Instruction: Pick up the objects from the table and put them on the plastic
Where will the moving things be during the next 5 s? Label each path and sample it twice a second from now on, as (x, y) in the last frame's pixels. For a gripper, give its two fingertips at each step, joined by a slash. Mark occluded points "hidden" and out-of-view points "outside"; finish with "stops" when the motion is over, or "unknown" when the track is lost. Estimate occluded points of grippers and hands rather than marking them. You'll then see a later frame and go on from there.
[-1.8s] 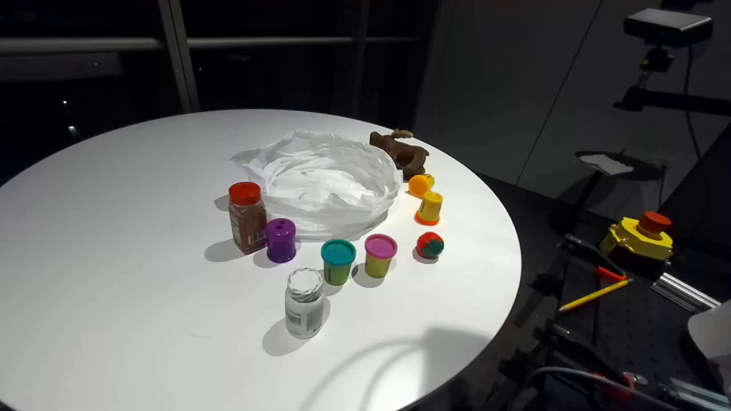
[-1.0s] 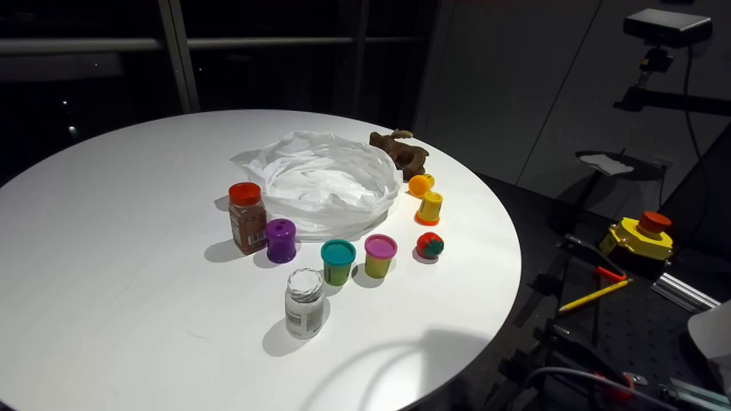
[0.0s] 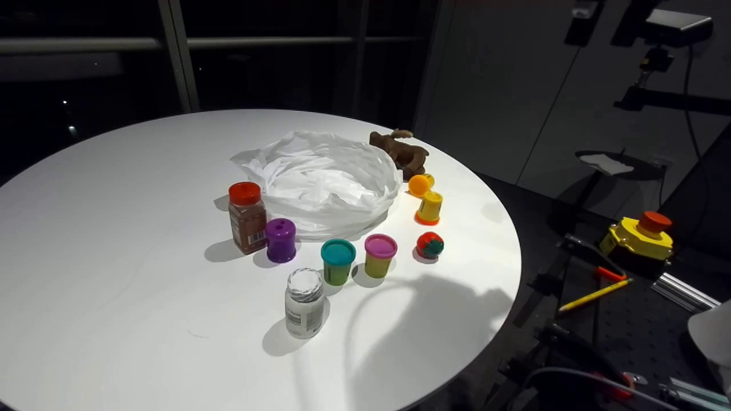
yellow tub with orange lid: (421, 185) (421, 185) (421, 185) (421, 185) (421, 185) (422, 185) (423, 180) (421, 151) (400, 119) (351, 140) (341, 166)
gripper: (617, 46)/(575, 47) (530, 126)/(478, 121) (492, 167)/(444, 160) (466, 168)/(424, 158) (447, 179)/(410, 169) (448, 190)/(413, 181) (432, 187)/(418, 183) (435, 152)/(421, 148) (409, 112)/(391, 110) (357, 141)/(337, 140) (342, 183)/(323, 184)

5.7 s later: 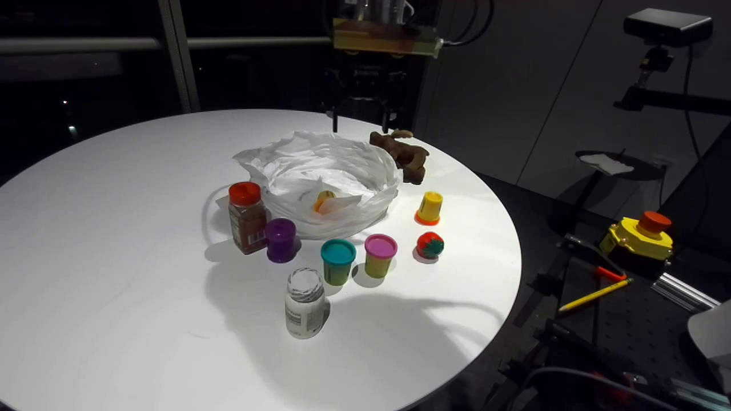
gripper: (383, 131)/(337, 130) (449, 134)/(405, 139) (495, 179)/(453, 192) (497, 178)/(456, 190) (488, 176)/(448, 189) (475, 196)/(438, 208) (456, 207)/(419, 214) (441, 218)/(426, 220) (464, 190)/(461, 190) (462, 187)/(436, 190) (453, 199)/(418, 202)

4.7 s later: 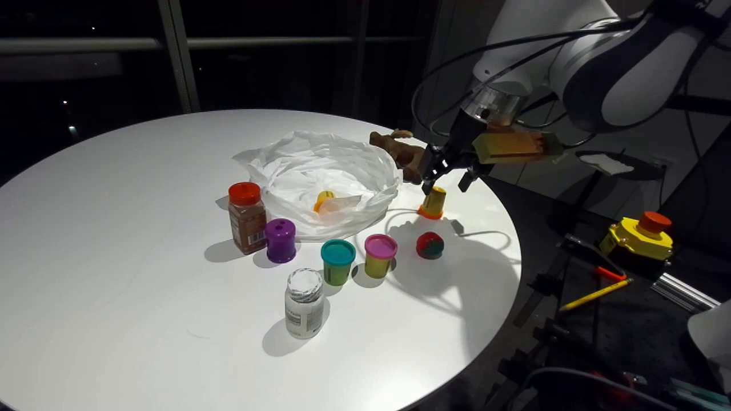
yellow tub with red-orange lid: (433, 203) (437, 199) (443, 189) (434, 140) (383, 131) (344, 166) (340, 183) stops
gripper: (458, 189)/(426, 193) (450, 206)/(418, 208) (451, 191)/(437, 192) (452, 145)/(437, 146) (383, 117)/(366, 115) (349, 178)/(333, 178) (361, 174)/(331, 173) (401, 150)/(358, 147) (453, 189)/(407, 195) (464, 204)/(423, 223) (464, 229)/(427, 251)

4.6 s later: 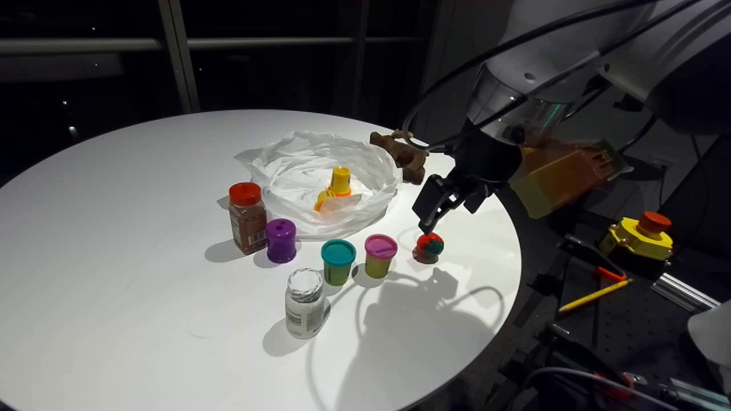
red toy strawberry: (429, 245) (429, 245) (429, 245) (429, 245) (414, 213) (394, 174) (377, 147) (374, 179) (371, 187) stops
gripper: (465, 209)/(425, 229) (462, 229)/(425, 250) (448, 235)/(412, 253) (437, 247)/(414, 258) (435, 227)/(417, 233) (402, 143)/(381, 142) (381, 155)/(362, 154) (386, 180)/(364, 179) (392, 137)/(352, 131) (397, 164)/(344, 166) (395, 209)/(352, 243)

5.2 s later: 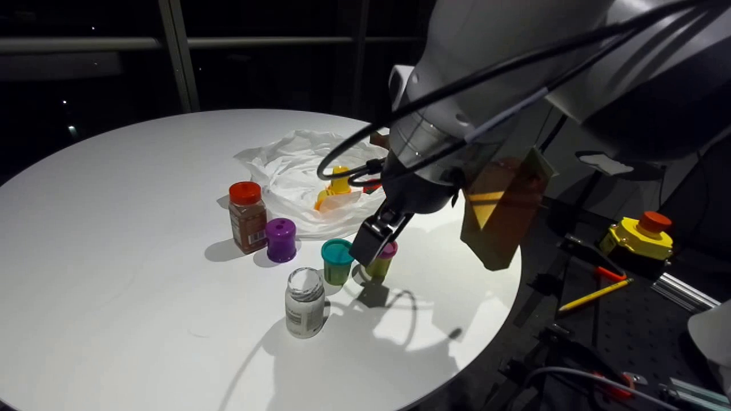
yellow tub with pink lid: (380, 255) (380, 255) (382, 253) (390, 239) (373, 169) (344, 139) (316, 162) (301, 179) stops
gripper: (399, 219)/(364, 260) (404, 229)/(377, 271) (395, 228)/(369, 264) (389, 239)/(379, 254) (382, 176)/(368, 187) (347, 138)/(329, 141) (319, 170)/(302, 172) (313, 182)/(288, 184) (324, 155)/(280, 159) (358, 165)/(312, 188) (372, 240)/(333, 285)

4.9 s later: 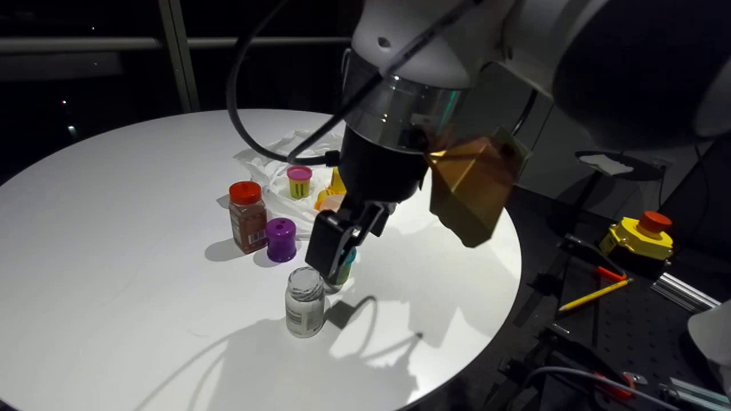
green tub with teal lid: (338, 261) (338, 261) (338, 261) (338, 261) (338, 261) (338, 245) (337, 163) (346, 120) (339, 152) (326, 164) (326, 164)
gripper: (370, 232)/(330, 276) (376, 244)/(344, 292) (381, 238)/(369, 292) (362, 231)/(350, 280) (352, 234)/(340, 276) (344, 237)/(336, 259) (346, 156)/(331, 173) (357, 115)/(339, 122) (350, 150)/(332, 153) (340, 161)/(314, 164) (340, 130)/(299, 137)

